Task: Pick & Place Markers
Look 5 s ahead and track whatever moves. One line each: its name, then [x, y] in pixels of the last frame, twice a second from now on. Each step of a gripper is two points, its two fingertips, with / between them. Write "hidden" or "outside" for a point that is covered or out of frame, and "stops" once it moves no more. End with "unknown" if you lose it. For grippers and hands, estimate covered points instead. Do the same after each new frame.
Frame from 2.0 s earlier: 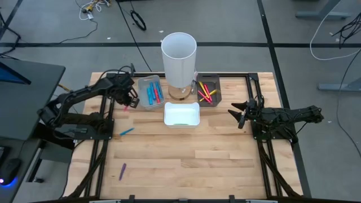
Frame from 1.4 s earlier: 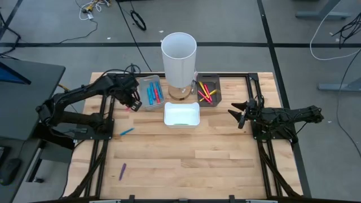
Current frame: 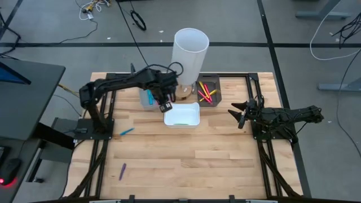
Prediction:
pink marker: [162, 103] [164, 105] [168, 110] [171, 114] [172, 117] [174, 119] stops
white lamp with wooden base: [188, 62] [183, 62] [181, 64] stops
robot's left gripper: [164, 101]/[165, 102] [166, 104]/[166, 105] [166, 113]/[167, 114] [172, 117]/[173, 119] [175, 118]/[176, 120] [175, 116]/[176, 122] [172, 113]/[174, 118] [168, 110]/[172, 118] [151, 117]/[157, 125] [138, 122]/[142, 131] [126, 125]/[129, 133]

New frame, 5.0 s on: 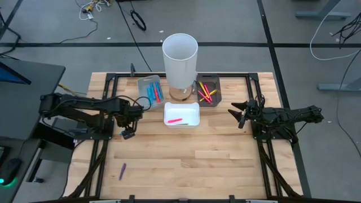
blue marker: [127, 131] [127, 131] [127, 131] [127, 132] [129, 131] [130, 129] [131, 126] [130, 122] [138, 117] [156, 112] [171, 112]
robot's left gripper: [126, 125]/[129, 133] [127, 126]/[131, 134] [128, 127]/[132, 135] [128, 129]/[131, 134] [130, 131]/[130, 132] [135, 128]/[135, 128] [135, 125]/[135, 126] [134, 120]/[134, 121] [141, 115]/[141, 116] [160, 108]/[160, 109] [174, 107]/[175, 108]

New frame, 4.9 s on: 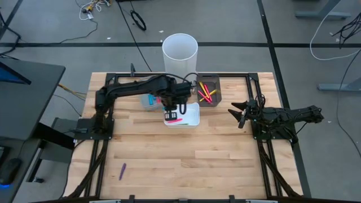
blue marker: [170, 111] [176, 113] [181, 116] [181, 118] [181, 117] stops
robot's left gripper: [172, 107]/[172, 108] [179, 110]/[180, 111] [184, 115]/[184, 116] [183, 118]/[183, 119] [183, 116]/[184, 121] [184, 114]/[184, 122] [182, 111]/[182, 120] [180, 106]/[181, 115] [173, 109]/[176, 118] [167, 118]/[174, 124] [146, 134]/[154, 139]

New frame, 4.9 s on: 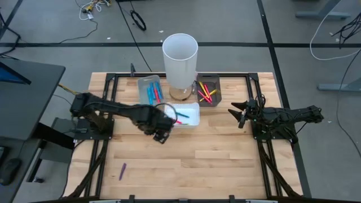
robot's left gripper: [149, 131]/[157, 136] [130, 147]/[139, 152] [117, 159]/[126, 164] [113, 166]/[122, 170] [117, 167]/[126, 169] [119, 172]/[128, 174] [121, 175]/[126, 177] [124, 176]/[125, 176] [123, 169]/[124, 169] [130, 160]/[131, 161] [136, 154]/[136, 155]

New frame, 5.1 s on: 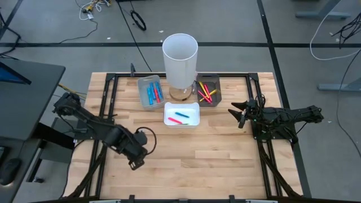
robot's left gripper: [135, 153]/[136, 154] [139, 144]/[140, 145] [152, 127]/[153, 128] [165, 116]/[165, 117] [171, 108]/[171, 110] [175, 111]/[175, 112] [179, 113]/[179, 114] [180, 116]/[180, 117] [178, 116]/[179, 118] [178, 113]/[179, 121] [182, 106]/[183, 115]

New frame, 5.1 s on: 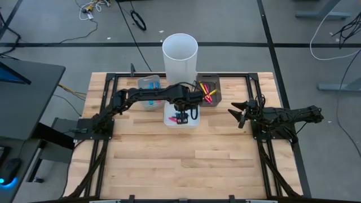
robot's left gripper: [181, 105]/[182, 115] [178, 107]/[180, 118] [164, 107]/[165, 118] [149, 104]/[149, 116] [136, 108]/[134, 119] [137, 111]/[136, 121] [140, 109]/[139, 119] stops

